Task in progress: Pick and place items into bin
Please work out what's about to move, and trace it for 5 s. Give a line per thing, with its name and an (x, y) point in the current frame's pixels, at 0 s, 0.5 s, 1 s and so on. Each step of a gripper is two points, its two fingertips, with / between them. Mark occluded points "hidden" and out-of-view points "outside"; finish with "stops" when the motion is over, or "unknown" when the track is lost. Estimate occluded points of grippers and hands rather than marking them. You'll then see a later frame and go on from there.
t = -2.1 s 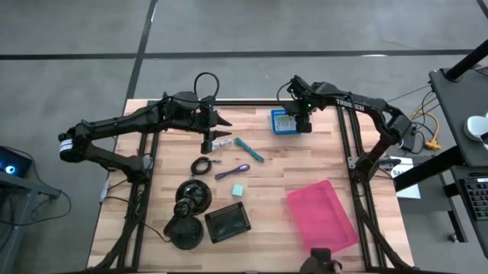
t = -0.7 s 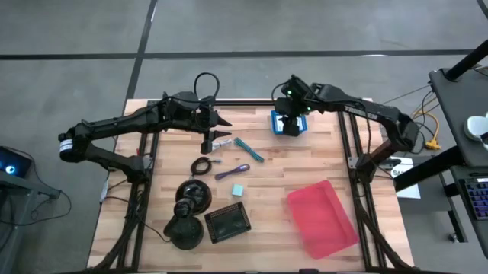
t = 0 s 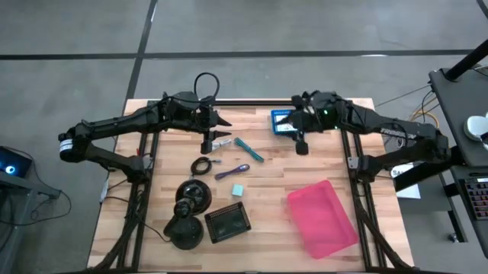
robot's left gripper: (231, 126)/(231, 132) (231, 125)/(231, 132) (240, 127)/(240, 134) (230, 122)/(232, 127) (225, 130)/(228, 135) (227, 134)/(229, 138) (226, 138)/(228, 142) (225, 140)/(227, 144) (225, 142)/(227, 146) (225, 145)/(225, 146) (223, 143)/(223, 144)
robot's right gripper: (275, 135)/(275, 127) (282, 146)/(283, 139) (285, 151)/(285, 144) stops

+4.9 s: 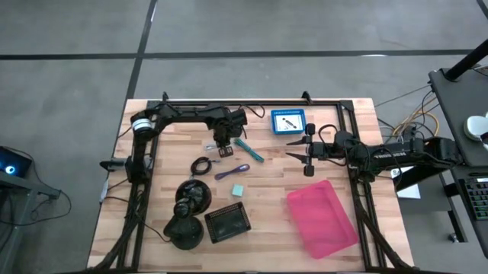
white bundled cable: (217, 145) (236, 140) (263, 131) (268, 129) (270, 128) (271, 128) (271, 128) (273, 129) (277, 129) (291, 131) (307, 141)
robot's left gripper: (223, 144)/(223, 144) (242, 140)/(242, 140) (275, 131)/(275, 131) (276, 131)/(276, 131) (278, 129)/(278, 129) (278, 129)/(278, 129) (278, 129)/(278, 129) (278, 129)/(277, 131) (276, 124)/(274, 131) (272, 107)/(273, 114) (260, 110)/(261, 117)
robot's right gripper: (285, 152)/(285, 145) (285, 152)/(285, 145) (284, 149)/(285, 141) (285, 141)/(288, 129) (274, 137)/(277, 125) (270, 136)/(273, 125) (270, 133)/(272, 126) (271, 130)/(271, 129) (274, 131)/(274, 130) (285, 133)/(285, 132) (306, 146)/(307, 145)

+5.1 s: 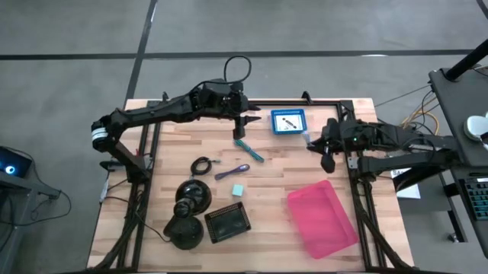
white bundled cable: (309, 142) (316, 161) (321, 181) (323, 196) (321, 202) (319, 208) stops
robot's left gripper: (259, 110)/(260, 117) (258, 112)/(258, 119) (258, 112)/(258, 119) (258, 112)/(258, 119) (258, 113)/(258, 119) (258, 112)/(258, 119) (255, 106)/(257, 112) (250, 110)/(252, 115) (233, 107)/(234, 113) (240, 111)/(241, 116) (228, 98)/(229, 104)
robot's right gripper: (307, 148)/(307, 147) (320, 168)/(320, 167) (324, 190)/(324, 189) (329, 205)/(330, 204) (329, 206)/(330, 205) (319, 198)/(321, 193) (297, 204)/(296, 200) (335, 172)/(334, 169) (356, 142)/(355, 138) (342, 126)/(343, 123) (333, 121)/(334, 119)

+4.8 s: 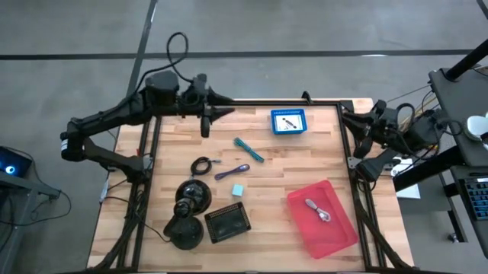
robot's left gripper: (233, 100)/(234, 107) (225, 101)/(227, 107) (231, 105)/(234, 110) (222, 121)/(224, 125) (229, 130)/(229, 135) (238, 138)/(237, 143) (241, 144)/(241, 148) stops
robot's right gripper: (340, 118)/(341, 116) (325, 120)/(326, 117) (324, 111)/(326, 109) (319, 113)/(322, 111) (294, 132)/(296, 130) (293, 128)/(295, 126) (299, 121)/(301, 119) stops

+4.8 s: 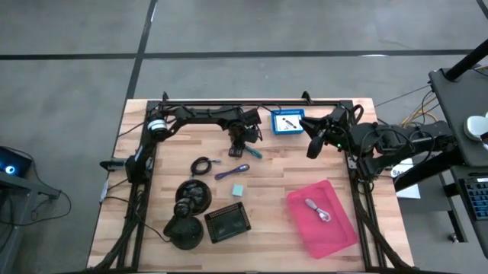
teal bundled cable: (247, 148) (247, 148) (246, 147) (253, 132) (262, 110) (257, 105) (251, 109) (251, 111) stops
robot's left gripper: (243, 143)/(242, 148) (243, 145)/(242, 146) (240, 146)/(240, 146) (246, 133)/(246, 133) (255, 112)/(255, 112) (254, 110)/(254, 110) (251, 116)/(251, 116) stops
robot's right gripper: (300, 121)/(301, 119) (300, 119)/(302, 118) (301, 119)/(302, 117) (301, 118)/(303, 116) (299, 119)/(301, 117) (299, 120)/(300, 117) (290, 126)/(296, 117) (276, 121)/(285, 112) (265, 118)/(272, 108) (263, 114)/(269, 104) (253, 118)/(258, 108)

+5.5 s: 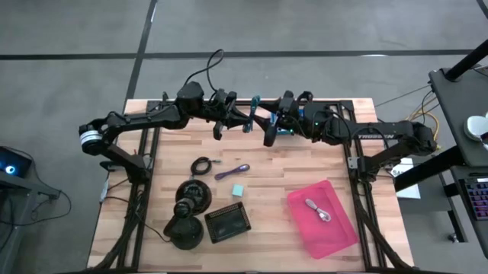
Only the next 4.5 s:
teal bundled cable: (251, 114) (252, 114) (252, 113) (252, 113) (252, 113) (252, 113) (253, 112) (261, 111) (278, 118) (292, 131)
robot's right gripper: (251, 114)/(256, 104) (252, 106)/(258, 97) (252, 103)/(257, 94) (252, 102)/(257, 94) (254, 99)/(257, 92) (254, 96)/(257, 91) (256, 94)/(256, 94) (265, 90)/(265, 90) (283, 94)/(283, 94) (295, 106)/(295, 106)

